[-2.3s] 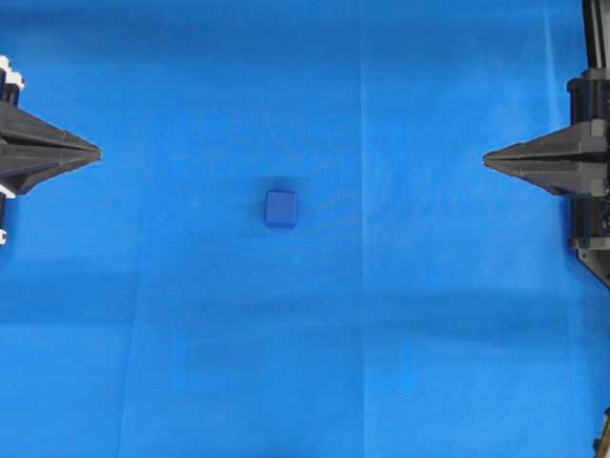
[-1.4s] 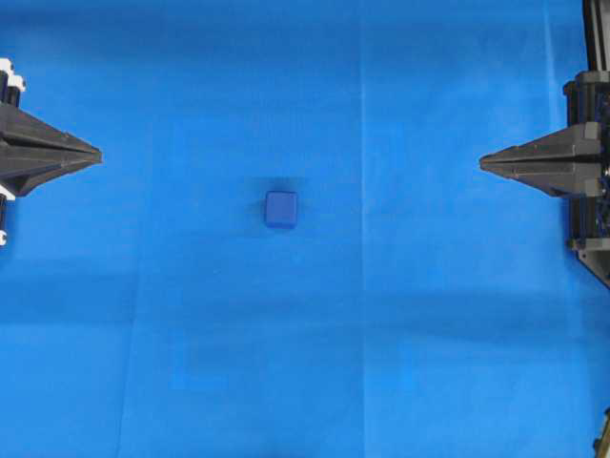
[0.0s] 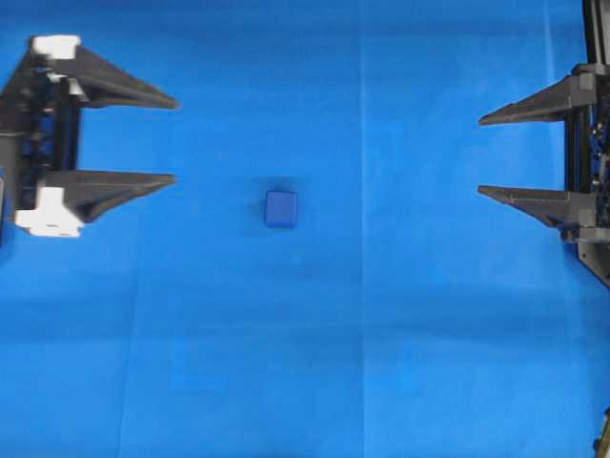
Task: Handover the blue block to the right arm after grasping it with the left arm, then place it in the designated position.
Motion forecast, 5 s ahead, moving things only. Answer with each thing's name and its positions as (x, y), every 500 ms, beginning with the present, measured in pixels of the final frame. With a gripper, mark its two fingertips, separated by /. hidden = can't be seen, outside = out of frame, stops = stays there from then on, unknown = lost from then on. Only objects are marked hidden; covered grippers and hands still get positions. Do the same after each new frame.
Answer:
robot's left gripper: (184, 96)/(176, 188) (278, 113)/(276, 201) (286, 126)/(285, 211) (289, 133)/(287, 217) (294, 138)/(292, 222) (293, 138)/(291, 222) (293, 139)/(291, 222) (293, 139)/(292, 222) (288, 165)/(288, 239) (292, 186)/(293, 251) (289, 190)/(291, 250)
robot's right gripper: (491, 198)/(487, 112) (490, 195)/(487, 109) (491, 193)/(488, 107) (490, 193)/(487, 107) (490, 194)/(486, 108) (489, 194)/(486, 108) (489, 194)/(486, 108) (489, 194)/(486, 108) (488, 194)/(485, 108) (479, 193)/(477, 109) (477, 193)/(476, 109)

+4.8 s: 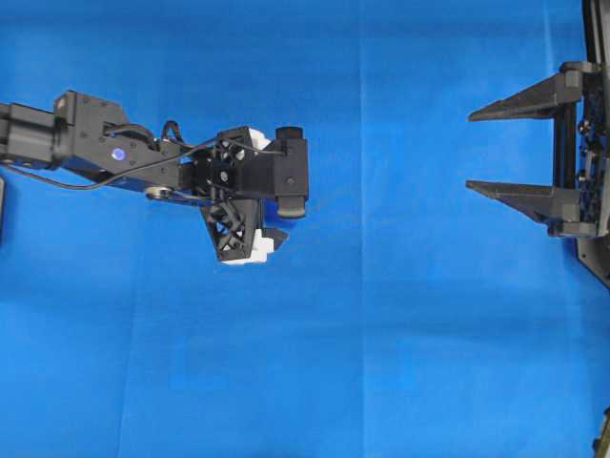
blue block: (281, 209) (281, 209) (281, 209) (279, 210) (271, 211) (273, 201) (263, 189) (262, 188) (263, 187) (266, 183) (251, 172)
robot's left gripper: (290, 188)/(292, 249) (290, 191)/(292, 250) (290, 206)/(291, 239) (283, 209)/(284, 242) (281, 204)/(281, 240) (282, 189)/(279, 231) (270, 179)/(268, 224) (269, 178)/(267, 224) (270, 178)/(267, 223) (279, 171)/(277, 217) (262, 152)/(258, 201)

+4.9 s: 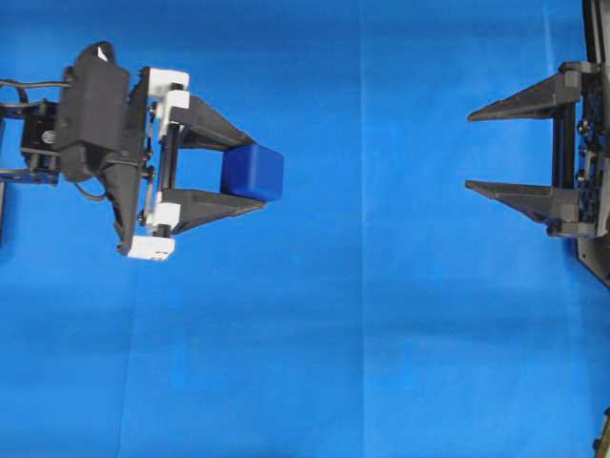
blue block: (253, 173) (246, 167) stops
robot's left gripper: (264, 156)/(261, 204) (258, 149)/(255, 199) (258, 148)/(254, 198) (258, 148)/(254, 198) (257, 148)/(253, 198) stops
robot's right gripper: (476, 193)/(475, 109) (477, 192)/(475, 106) (477, 199)/(483, 107) (474, 199)/(488, 129) (474, 203)/(489, 145) (474, 203)/(489, 145) (474, 203)/(489, 146) (461, 202)/(472, 146) (366, 199)/(363, 149) (278, 197)/(259, 152) (248, 195)/(225, 154)

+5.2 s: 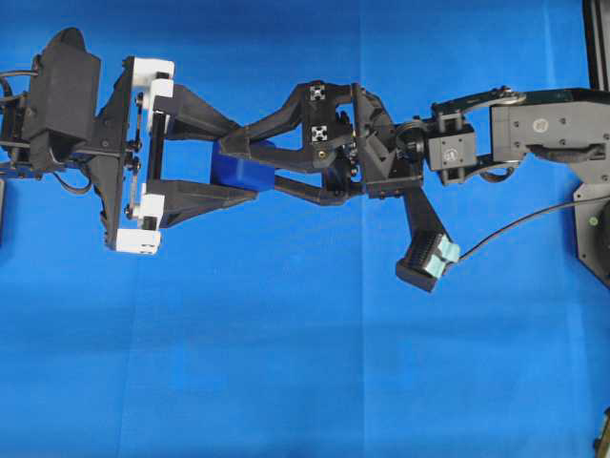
blue block: (243, 164) (241, 160) (241, 159) (244, 158) (288, 158) (340, 162) (351, 166) (360, 154) (362, 149) stops
robot's left gripper: (256, 144)/(253, 193) (253, 142)/(250, 192) (253, 142)/(250, 192) (255, 125)/(249, 214) stops
robot's right gripper: (248, 195)/(225, 154) (242, 179)/(227, 155) (243, 179)/(227, 154) (243, 176)/(227, 152) (287, 179)/(275, 153) (346, 178)/(340, 147) (348, 194)/(341, 142) (359, 187)/(354, 131) (358, 181)/(355, 127) stops

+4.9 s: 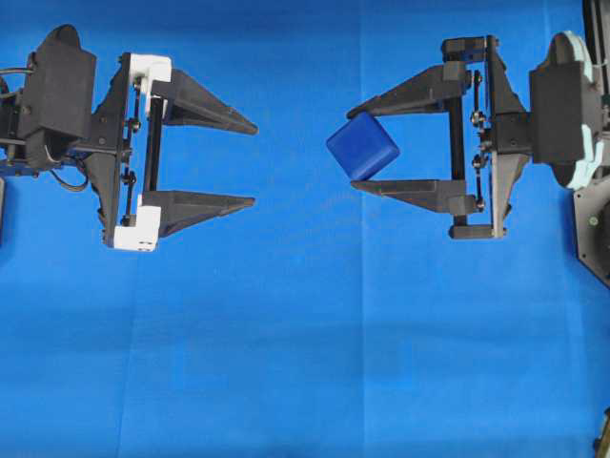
blue block: (363, 147) (363, 147) (377, 163) (380, 168) (349, 194) (305, 208) (276, 220) (275, 220) (279, 220) (291, 221) (302, 221)
robot's right gripper: (358, 180)/(356, 125) (358, 180)/(356, 125) (371, 193)/(374, 144) (375, 199)/(378, 151) (342, 225)/(345, 182) (300, 237)/(303, 200) (272, 248)/(275, 214) (272, 246)/(276, 213) (271, 252)/(276, 209) (271, 254)/(278, 207) (282, 230)/(291, 177)

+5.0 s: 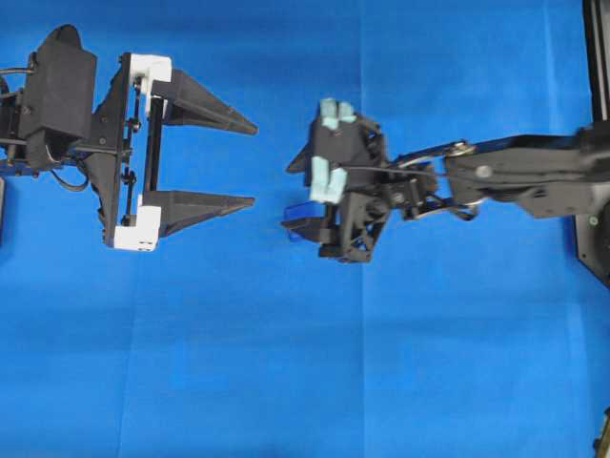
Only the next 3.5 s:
robot's right gripper: (281, 231)/(291, 178) (309, 200)/(322, 142) (359, 177)/(373, 114) (385, 170)/(396, 105) (398, 184)/(401, 116) (411, 203)/(405, 133) (411, 203)/(404, 133) unknown

